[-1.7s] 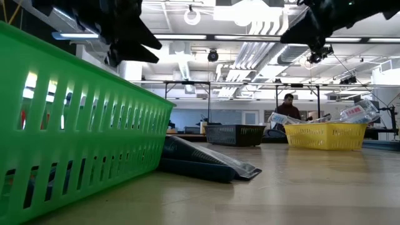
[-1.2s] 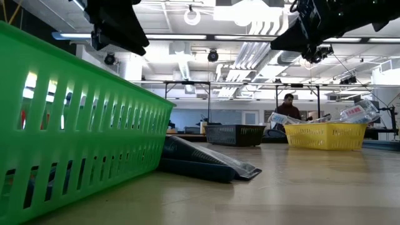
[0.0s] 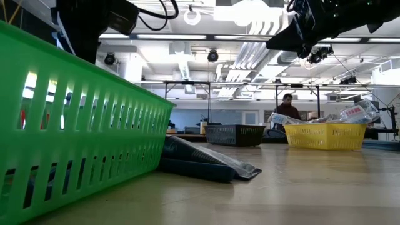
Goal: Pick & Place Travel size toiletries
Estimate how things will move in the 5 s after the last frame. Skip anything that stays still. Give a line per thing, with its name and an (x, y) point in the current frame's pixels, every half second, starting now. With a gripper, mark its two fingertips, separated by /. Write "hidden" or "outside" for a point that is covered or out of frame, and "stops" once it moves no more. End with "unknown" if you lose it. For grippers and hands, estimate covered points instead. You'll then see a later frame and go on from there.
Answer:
robot's left gripper: (88, 80)/(91, 74) (91, 82)/(98, 71) (76, 116)/(77, 115) (88, 136)/(92, 135) (80, 147)/(82, 145) (80, 146)/(83, 148) (81, 146)/(82, 147) (81, 146)/(82, 147) (95, 133)/(94, 132) (137, 59)/(138, 54) (159, 22)/(161, 16)
robot's right gripper: (266, 45)/(266, 47) (266, 45)/(266, 47) (266, 45)/(266, 47) (266, 45)/(266, 47) (266, 45)/(266, 47) (266, 45)/(266, 47) (266, 45)/(266, 47) (266, 45)/(266, 47) (266, 45)/(266, 47) (265, 42)/(265, 44) (263, 34)/(263, 35)

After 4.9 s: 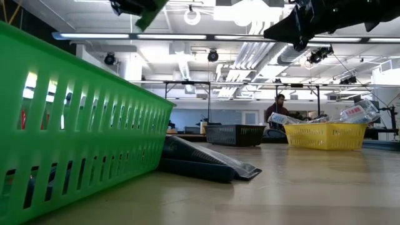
green toiletry tube: (152, 11) (161, 34) (161, 51) (161, 49) (160, 47) (159, 47) (159, 46) (159, 45) (159, 43) stops
robot's left gripper: (155, 18)/(157, 11) (171, 41)/(172, 34) (165, 55)/(165, 49) (165, 53)/(165, 45) (165, 51)/(164, 44) (165, 52)/(162, 45) (165, 51)/(162, 44) (165, 50)/(162, 43) (165, 47)/(162, 40) stops
robot's right gripper: (264, 34)/(263, 36) (261, 28)/(261, 30) (238, 38)/(238, 40) (222, 30)/(222, 33) (183, 31)/(184, 33) (174, 30)/(177, 37) (172, 24)/(178, 39) (157, 24)/(165, 37) (148, 28)/(155, 42) (148, 29)/(155, 40) (149, 26)/(155, 37)

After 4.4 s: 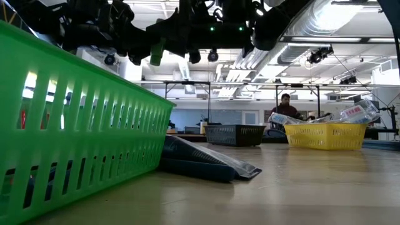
green toiletry tube: (159, 43) (159, 41) (158, 44) (158, 45) (158, 44) (158, 44) (160, 45) (190, 66) (211, 92) (216, 111) (216, 117)
robot's right gripper: (148, 28)/(155, 40) (149, 26)/(155, 38) (149, 23)/(155, 34) (149, 25)/(154, 34) (150, 27)/(154, 34) (150, 27)/(154, 34) (152, 28)/(155, 34) (180, 55)/(185, 58) (200, 85)/(205, 86) (205, 106)/(209, 105) (208, 110)/(212, 108)

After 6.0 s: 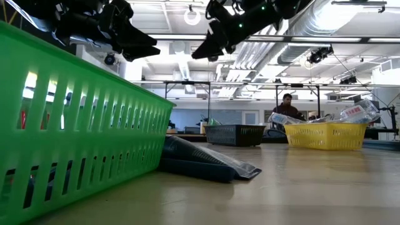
robot's left gripper: (160, 52)/(157, 43) (160, 52)/(157, 43) (160, 52)/(157, 43) (160, 53)/(157, 44) (159, 55)/(156, 46) (159, 55)/(156, 46) (158, 56)/(156, 46) (156, 58)/(160, 46) (163, 43)/(166, 32) (166, 52)/(171, 47) (138, 85)/(143, 83)
robot's right gripper: (194, 57)/(196, 58) (191, 53)/(191, 53) (213, 46)/(213, 46) (240, 55)/(240, 55) (269, 46)/(269, 46) (295, 46)/(295, 46) (300, 47)/(300, 47) (293, 57)/(293, 57) (295, 50)/(295, 50) (297, 49)/(297, 49) (298, 52)/(298, 52)

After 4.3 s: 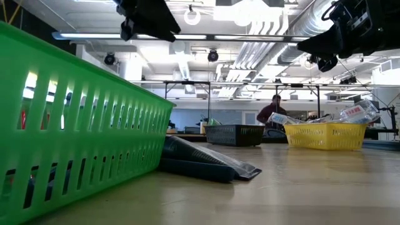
robot's left gripper: (175, 39)/(180, 32) (143, 76)/(149, 74) (125, 98)/(133, 95) (113, 103)/(142, 95) (120, 103)/(155, 95) (107, 130)/(145, 123) (105, 148)/(144, 144) (99, 154)/(137, 152) (100, 154)/(126, 154) (100, 154)/(122, 154) (107, 150)/(128, 150)
robot's right gripper: (297, 47)/(297, 47) (298, 51)/(297, 51) (298, 53)/(298, 53) stops

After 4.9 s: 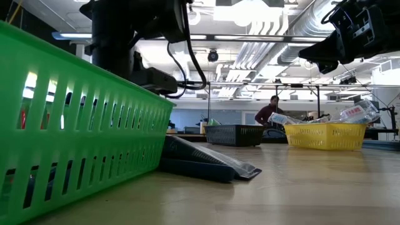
robot's left gripper: (104, 152)/(124, 153) (122, 132)/(140, 132) (133, 93)/(147, 95) (123, 74)/(131, 73) (63, 54)/(57, 48) (14, 63)/(0, 61) outside outside outside (3, 84)/outside (69, 98)/(66, 98)

